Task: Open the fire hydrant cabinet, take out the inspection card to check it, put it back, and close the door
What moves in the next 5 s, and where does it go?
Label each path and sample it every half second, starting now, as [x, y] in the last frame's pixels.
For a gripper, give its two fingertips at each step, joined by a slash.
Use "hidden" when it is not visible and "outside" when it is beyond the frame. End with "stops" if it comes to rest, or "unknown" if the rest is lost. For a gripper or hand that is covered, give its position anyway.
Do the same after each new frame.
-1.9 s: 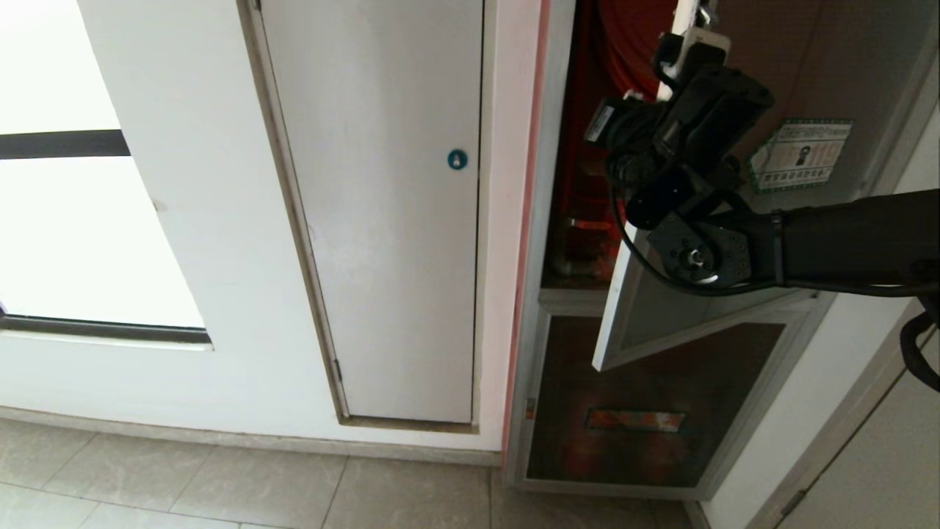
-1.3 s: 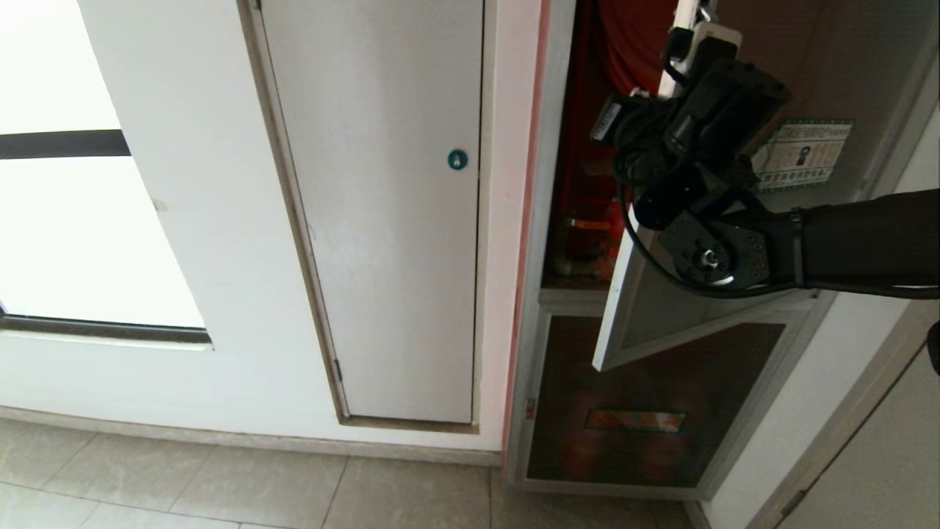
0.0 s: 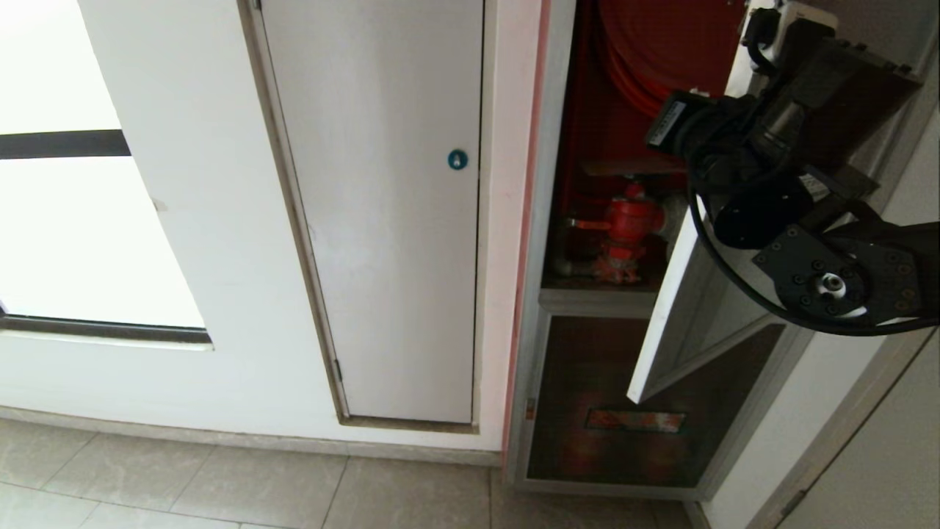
metal-framed glass cabinet door: [793, 153] [826, 170] [862, 228] [874, 232] [885, 236] [896, 239] [897, 234] stops
black gripper with white tips: [777, 0]/[789, 9] [861, 0]/[872, 9] outside outside outside outside outside outside outside outside outside

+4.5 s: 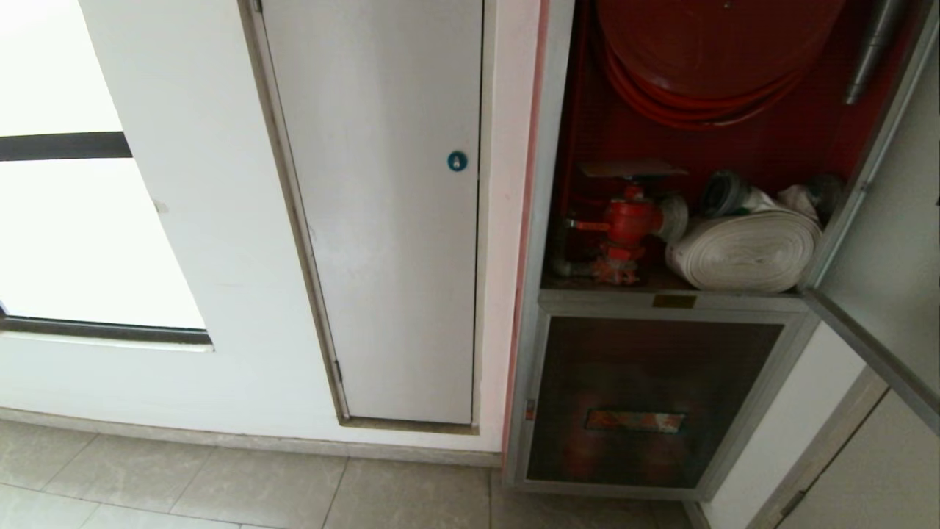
metal-framed glass cabinet door: [899, 228] [899, 228] [899, 228] [899, 228] [899, 228] [899, 228] [899, 229] [907, 261] [920, 314] [931, 357] hidden
inspection card in plastic sleeve: [633, 169] [633, 169] [633, 169] [633, 169] [633, 169] [633, 169] [633, 169] [648, 177] [674, 190] [705, 205] [753, 230]

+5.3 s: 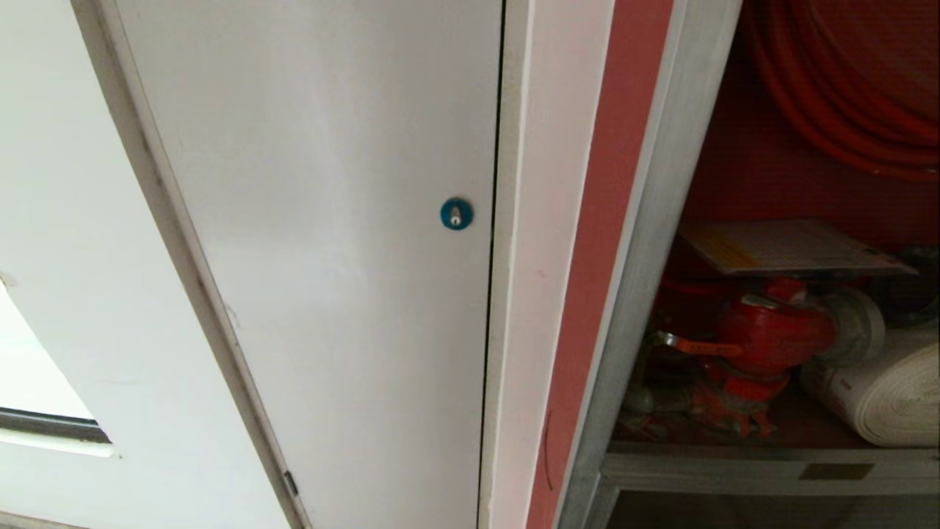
inspection card in plastic sleeve: [786, 247] [817, 260] stops
black gripper with white tips: outside outside outside outside outside outside outside [822, 306]/[824, 327] [808, 264]/[817, 336] [769, 242]/[780, 326] [751, 229]/[766, 317]

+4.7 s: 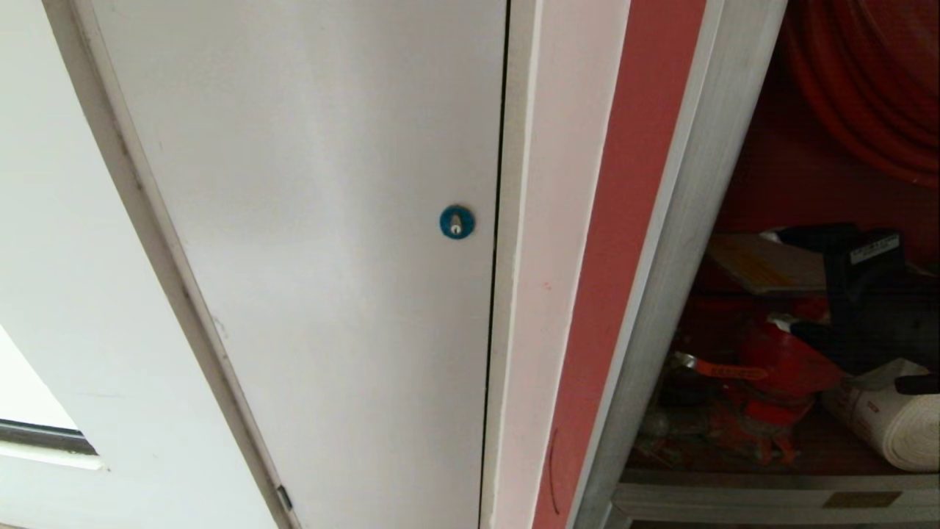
inspection card in plastic sleeve: [817, 260] [817, 260] [819, 258] [822, 258] [850, 260] [900, 269] [926, 318] [926, 440] [874, 347] [786, 309] [694, 283]
black gripper with white tips: [761, 234]/[773, 320] [746, 227]/[763, 315] [746, 254]/[756, 296] [751, 271]/[756, 284] [795, 273]/[799, 285] [858, 276]/[859, 288] outside outside outside outside outside

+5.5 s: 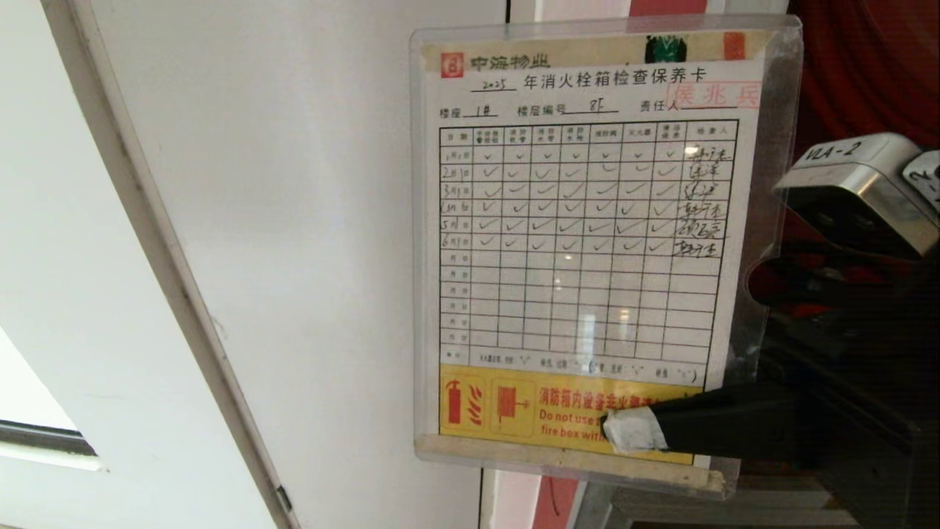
inspection card in plastic sleeve: [595, 254] [558, 339] [565, 369] [580, 370] [638, 347] [736, 310] [835, 272] [885, 253] [894, 248] [876, 252] [858, 255]
black gripper with white tips: [605, 429]/[614, 433] [596, 508]/[605, 511] [612, 527]/[621, 528] outside outside outside outside outside [915, 301]/[918, 312] [870, 290]/[873, 300] [825, 278]/[828, 289]

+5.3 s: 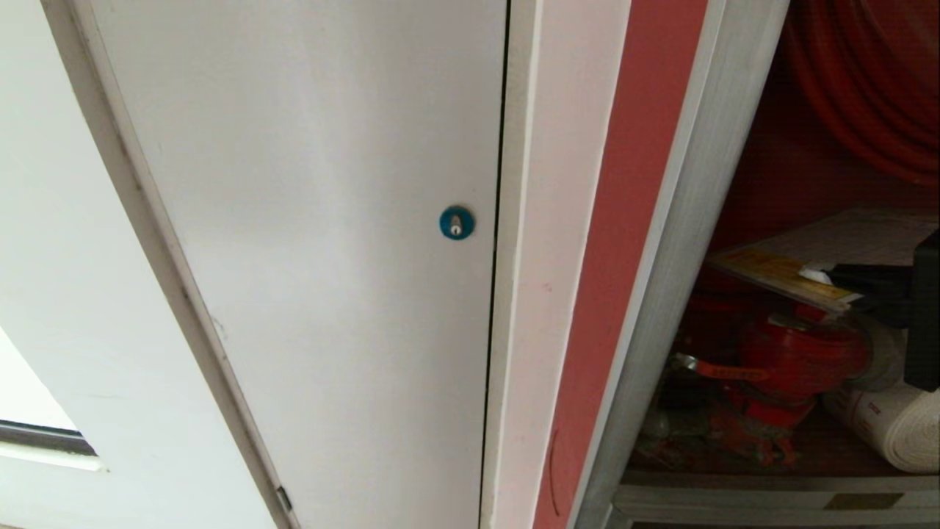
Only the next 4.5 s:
inspection card in plastic sleeve: [849, 257] [842, 239] [840, 239] [839, 231] [830, 239] [820, 256] [820, 266] stops
black gripper with white tips: [801, 272]/[803, 284] [796, 249]/[798, 262] [794, 241]/[797, 254] [792, 232]/[795, 246] [786, 222]/[786, 256] [782, 213]/[775, 287] [784, 215]/[774, 308] [802, 225]/[793, 332] [928, 281]/[928, 291] outside

